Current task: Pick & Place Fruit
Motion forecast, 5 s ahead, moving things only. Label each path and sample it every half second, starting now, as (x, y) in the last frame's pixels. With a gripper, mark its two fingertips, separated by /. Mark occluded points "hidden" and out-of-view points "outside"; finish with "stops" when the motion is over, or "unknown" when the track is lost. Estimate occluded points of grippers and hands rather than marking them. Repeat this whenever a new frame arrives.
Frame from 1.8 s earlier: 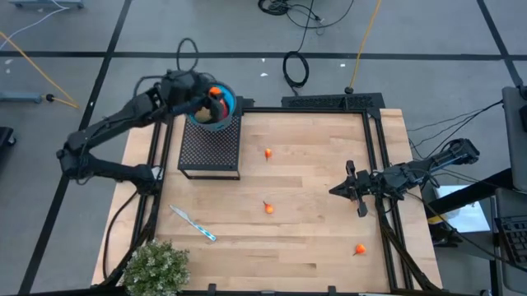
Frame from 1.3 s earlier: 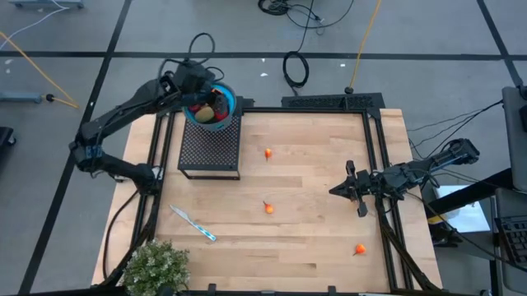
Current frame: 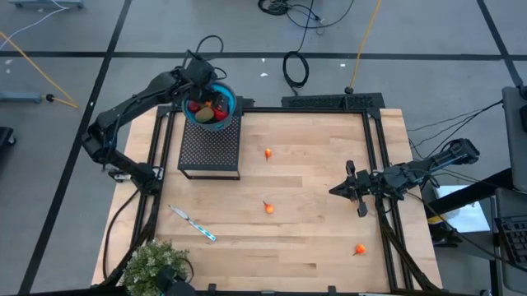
robot's left gripper: (212, 93)/(222, 98) (221, 85)/(230, 94) (266, 114)/(270, 129) (294, 135)/(301, 147) (289, 129)/(296, 141) (252, 120)/(256, 134) (227, 120)/(231, 134) (214, 128)/(217, 142) (198, 136)/(200, 150) (190, 141)/(191, 154) (189, 142)/(189, 155)
robot's right gripper: (329, 193)/(329, 192) (329, 192)/(329, 192) (329, 193)/(329, 192) (329, 193)/(329, 192) (330, 189)/(330, 188) (337, 168)/(337, 167) (322, 166)/(322, 166) (300, 166)/(300, 166) (284, 163)/(284, 163) (276, 159)/(276, 159) (274, 156)/(274, 156)

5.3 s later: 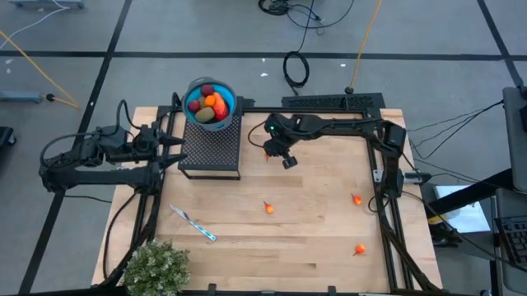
robot's right gripper: (270, 153)/(270, 153) (267, 156)/(266, 154) (270, 158)/(263, 150) (273, 158)/(265, 149) (274, 155)/(266, 146) (273, 158)/(265, 149) (271, 158)/(264, 149) (263, 156)/(256, 146) (258, 156)/(254, 146) (258, 160)/(256, 149) (258, 162)/(257, 151)

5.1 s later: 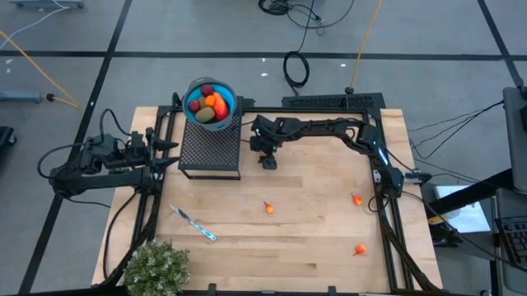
orange-red cherry: (263, 153) (266, 153) hidden hidden hidden hidden hidden (279, 150) (304, 167) (299, 152) (301, 141)
robot's left gripper: (181, 145)/(181, 158) (181, 145)/(181, 158) (181, 145)/(181, 158) (181, 145)/(181, 158) (181, 145)/(181, 158) (178, 137)/(177, 150) (205, 136)/(205, 148) (226, 142)/(226, 156) (232, 147)/(232, 161) stops
robot's right gripper: (258, 162)/(257, 152) (264, 161)/(264, 151) (268, 164)/(268, 154) (272, 163)/(272, 152) (274, 159)/(274, 154) (278, 157)/(278, 152) (266, 145)/(265, 140) (280, 158)/(274, 154) (309, 173)/(300, 170) (301, 169)/(293, 165) (314, 144)/(306, 136)

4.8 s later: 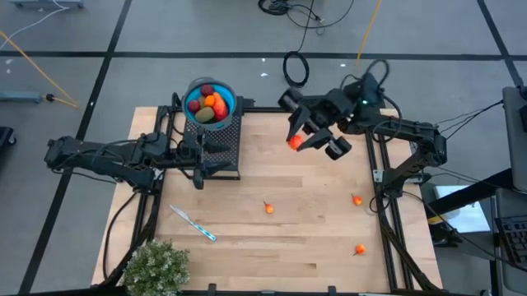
orange-red cherry: (296, 142) (308, 139) (277, 144) (254, 147) (253, 146) (253, 146) (253, 146) (253, 145) (254, 145) (253, 146) (237, 131)
robot's left gripper: (232, 148)/(232, 163) (232, 149)/(232, 163) (230, 144)/(230, 159) (238, 138)/(241, 155) (242, 136)/(245, 152) (254, 133)/(258, 149) (252, 132)/(255, 148) (252, 137)/(254, 146) (253, 141)/(253, 142) (253, 142)/(253, 142) (238, 129)/(238, 129)
robot's right gripper: (300, 148)/(292, 141) (313, 144)/(305, 136) (262, 152)/(259, 145) (251, 151)/(249, 144) (251, 150)/(249, 143) (251, 151)/(249, 144) (251, 151)/(249, 144) (251, 150)/(249, 143) (251, 150)/(249, 143) (252, 153)/(249, 142) (256, 155)/(255, 141)

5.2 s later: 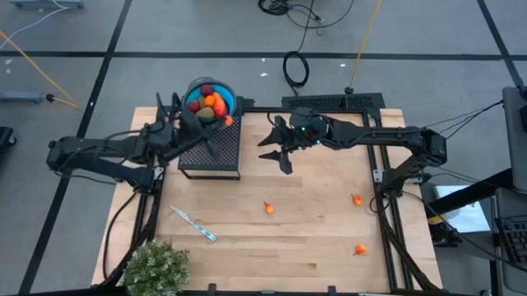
orange-red cherry: (227, 121) (218, 103) (218, 95) hidden hidden hidden (221, 95) stops
robot's left gripper: (227, 117)/(227, 117) (218, 99)/(218, 99) (220, 89)/(220, 89) (223, 90)/(223, 90) (220, 89)/(220, 89) (221, 89)/(221, 89) (219, 87)/(222, 87) (209, 80)/(217, 83) (216, 94)/(217, 95) (226, 107)/(226, 108) (237, 126)/(237, 126)
robot's right gripper: (259, 156)/(259, 145) (260, 149)/(260, 148) (261, 145)/(261, 145) (261, 144)/(261, 144) (262, 141)/(262, 141) (262, 141)/(262, 141) (262, 141)/(262, 141) (278, 145)/(278, 145) (306, 151)/(306, 151) (325, 167)/(325, 167) (328, 177)/(328, 177)

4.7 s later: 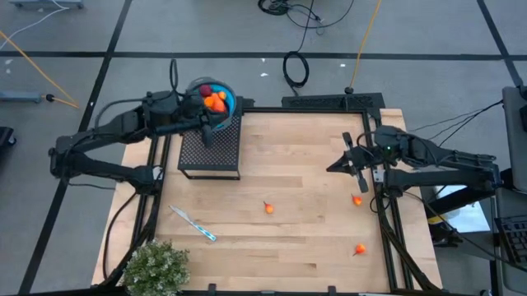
robot's left gripper: (229, 114)/(230, 114) (237, 133)/(237, 133) (221, 137)/(221, 137) (213, 140)/(213, 140) stops
robot's right gripper: (327, 170)/(327, 170) (328, 182)/(328, 182) (334, 187)/(334, 187) (333, 196)/(333, 196) (343, 201)/(343, 201) (357, 204)/(359, 200) (356, 207)/(360, 196) (357, 204)/(363, 194) (355, 204)/(362, 195) (358, 204)/(363, 197) (335, 209)/(337, 206)

